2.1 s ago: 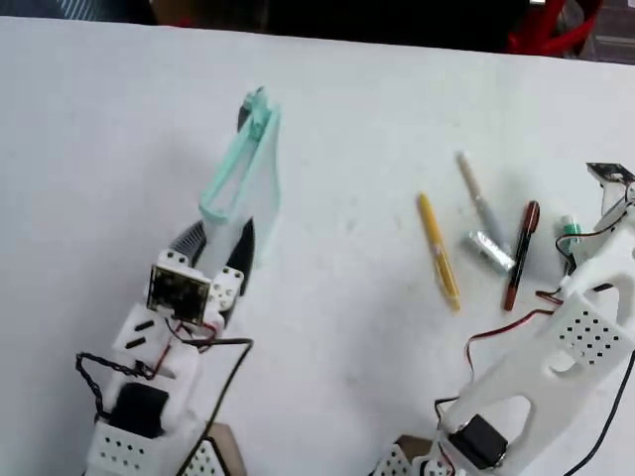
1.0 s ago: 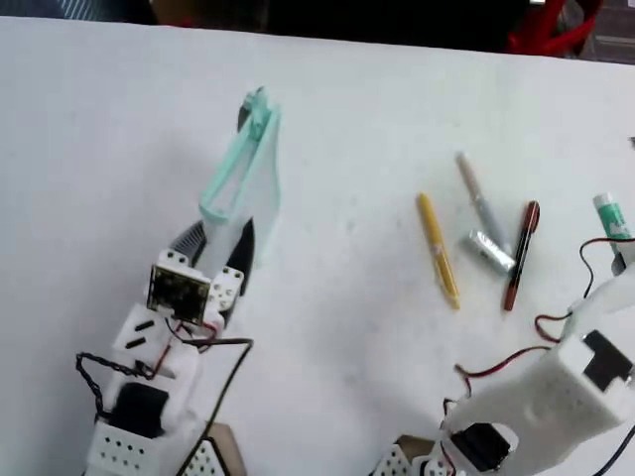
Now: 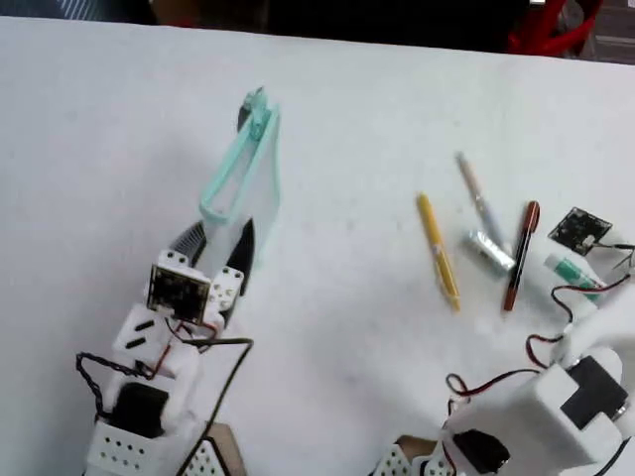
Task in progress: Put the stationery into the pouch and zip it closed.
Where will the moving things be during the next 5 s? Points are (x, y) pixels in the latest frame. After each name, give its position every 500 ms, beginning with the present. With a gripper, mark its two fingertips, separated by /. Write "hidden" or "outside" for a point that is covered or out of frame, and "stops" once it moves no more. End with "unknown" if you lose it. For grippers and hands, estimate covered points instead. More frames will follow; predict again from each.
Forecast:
mint green mesh zipper pouch: (243, 188) (243, 188) (243, 188) (243, 188) (243, 188) (243, 188) (243, 188) (244, 189) (252, 191) (276, 201) (299, 215)
green and white glue stick: (575, 275) (579, 272) (579, 274) (578, 271) (577, 268) (578, 266) (579, 259) (581, 219) (553, 150) (429, 190) (364, 213)
left gripper: (202, 220)/(252, 217) (202, 220)/(252, 217) (202, 220)/(252, 217) (202, 220)/(252, 217) (202, 220)/(252, 217) (202, 220)/(252, 217) (202, 220)/(252, 217) (203, 220)/(253, 218) (213, 222)/(262, 222) (243, 225)/(285, 237) (266, 233)/(301, 260)
right gripper: (591, 300)/(605, 283) (589, 297)/(605, 284) (588, 299)/(604, 286) (587, 297)/(603, 284) (586, 295)/(602, 282) (585, 293)/(602, 280) (586, 286)/(603, 274) (587, 249)/(606, 237) (565, 188)/(590, 169) (454, 222)/(480, 191) (399, 241)/(422, 209)

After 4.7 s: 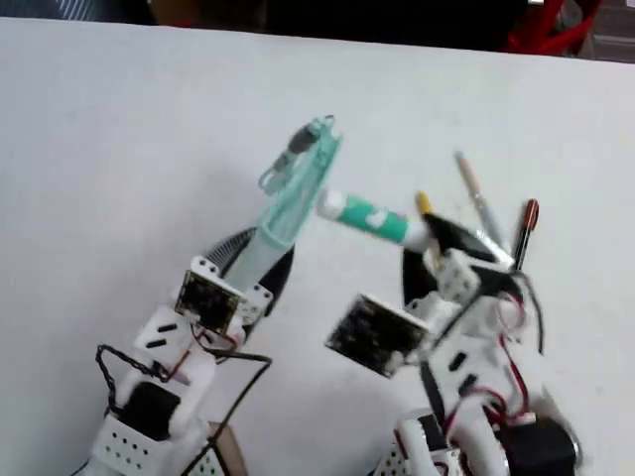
mint green mesh zipper pouch: (286, 207) (308, 220) (308, 220) (310, 223) (312, 226) (312, 227) (312, 228) (305, 224) (276, 203) (273, 201) (271, 199)
green and white glue stick: (373, 218) (357, 209) (392, 211) hidden hidden hidden hidden (368, 162) (269, 158) (234, 136) (235, 143)
left gripper: (257, 227)/(295, 245) (272, 237)/(306, 270) (272, 237)/(306, 270) (273, 239)/(308, 277) (273, 241)/(309, 280) (272, 241)/(307, 279) (271, 240)/(306, 277) (263, 237)/(299, 270) (238, 229)/(282, 241) (234, 229)/(280, 243) (231, 229)/(278, 241)
right gripper: (405, 248)/(424, 213) (395, 236)/(421, 206) (425, 236)/(446, 205) (410, 236)/(429, 207) (403, 231)/(421, 202) (407, 217)/(428, 186) (411, 204)/(434, 170) (383, 194)/(413, 161) (286, 195)/(310, 165) (259, 184)/(279, 155) (257, 188)/(278, 159)

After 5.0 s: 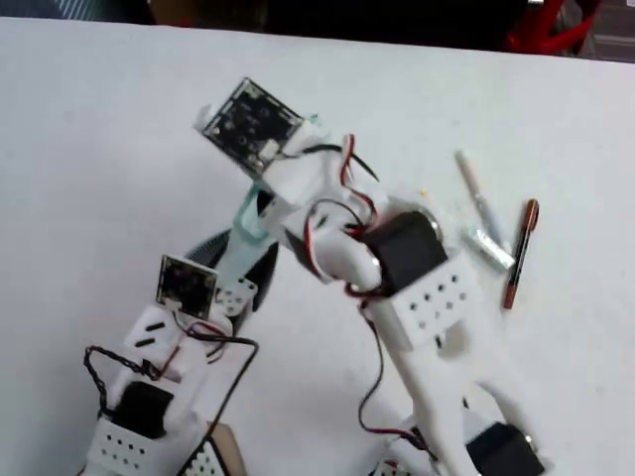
mint green mesh zipper pouch: (271, 199) (270, 197) (268, 194) (289, 187) (309, 209) (318, 217) (316, 219) (304, 235) (298, 270) (296, 285) (310, 260)
left gripper: (231, 229)/(278, 241) (232, 230)/(281, 243) (232, 231)/(284, 245) (233, 223)/(260, 231) (240, 209)/(260, 219) (222, 200)/(257, 210) (211, 213)/(254, 229) (218, 239)/(263, 271) (249, 265)/(283, 293) (270, 281)/(298, 307) (277, 266)/(303, 296)
right gripper: (257, 188)/(278, 159) (255, 186)/(277, 159) (254, 184)/(275, 160) (262, 183)/(284, 161) (273, 180)/(295, 158) (288, 174)/(310, 152) (281, 198)/(302, 172) (257, 244)/(276, 211) (253, 300)/(266, 264) (251, 317)/(264, 280) (243, 288)/(257, 210)

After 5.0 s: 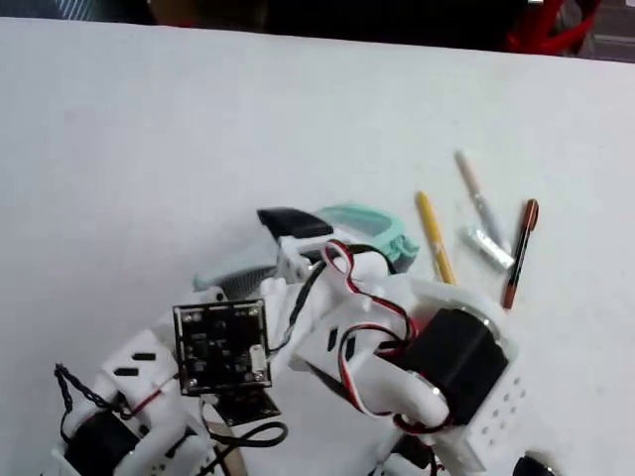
mint green mesh zipper pouch: (310, 260) (297, 234) (285, 209) (294, 201) (313, 209) (309, 226) (303, 246) (285, 250) (274, 225) (292, 187) (317, 149)
left gripper: (277, 266)/(303, 296) (256, 243)/(294, 257) (235, 219)/(284, 218) (248, 203)/(294, 200) (270, 204)/(314, 211) (260, 233)/(318, 246) (247, 257)/(308, 268) (231, 262)/(300, 268) (225, 243)/(287, 233) (243, 205)/(299, 193) (266, 165)/(318, 154)
right gripper: (243, 288)/(257, 210) (324, 247)/(340, 200) (404, 207)/(423, 189) (431, 210)/(452, 205) (417, 232)/(438, 228) (408, 234)/(425, 230) (407, 234)/(424, 230) (389, 238)/(405, 233) (387, 241)/(402, 235) (395, 238)/(411, 232) (404, 234)/(421, 228)

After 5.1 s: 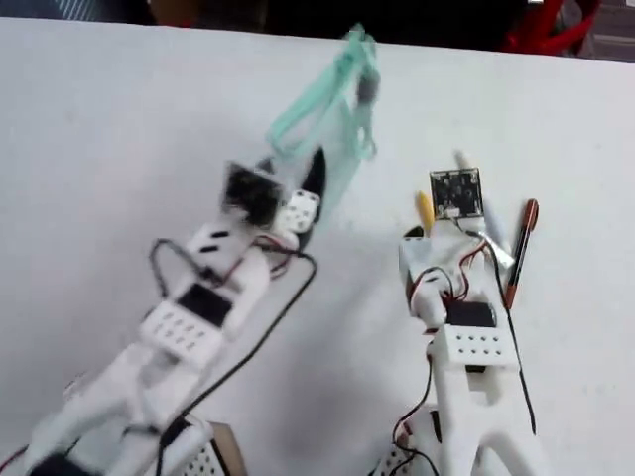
mint green mesh zipper pouch: (321, 141) (332, 178) (321, 198) (328, 221) (335, 243) (309, 263) (276, 262) (278, 216) (296, 186) (335, 177) (328, 195)
left gripper: (271, 157)/(321, 146) (303, 183)/(348, 188) (290, 208)/(337, 222) (283, 230)/(337, 246) (277, 251)/(336, 271) (251, 273)/(316, 291) (222, 277)/(280, 280) (229, 236)/(289, 223) (249, 208)/(310, 191) (301, 183)/(332, 185) (301, 196)/(347, 204)
right gripper: (406, 233)/(423, 227) (406, 232)/(423, 225) (406, 232)/(423, 225) (406, 233)/(423, 226) (406, 233)/(423, 226) (403, 234)/(420, 227) (401, 235)/(418, 228) (401, 235)/(418, 228) (405, 235)/(422, 228) (429, 229)/(446, 223) (428, 229)/(446, 223)

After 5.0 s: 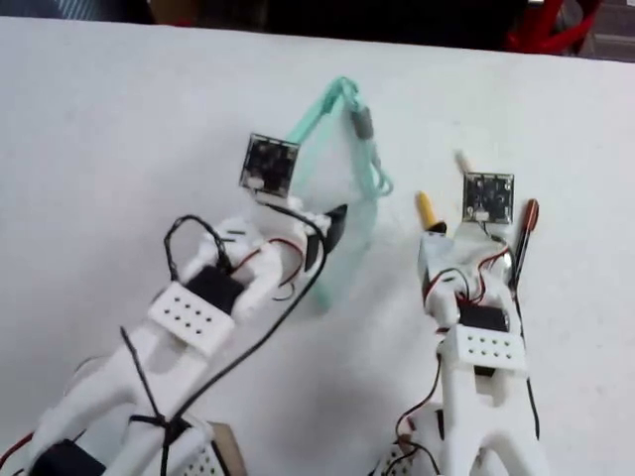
mint green mesh zipper pouch: (328, 195) (305, 238) (333, 250) (361, 261) (373, 268) (373, 268) (373, 273) (371, 300) (370, 303) stops
green and white glue stick: hidden hidden hidden hidden (339, 301) (339, 301) (337, 304) (329, 323) (327, 327) (324, 330) (323, 331)
left gripper: (301, 196)/(347, 204) (313, 187)/(352, 200) (294, 192)/(333, 203) (276, 196)/(315, 207) (268, 200)/(297, 206) stops
right gripper: (428, 229)/(446, 223) (424, 229)/(442, 222) (429, 223)/(448, 216) (434, 217)/(455, 210) (431, 183)/(454, 177) (437, 174)/(461, 169) (440, 184)/(462, 180) (444, 211)/(465, 203) (432, 231)/(456, 222) (420, 250)/(446, 240) (415, 260)/(443, 250)

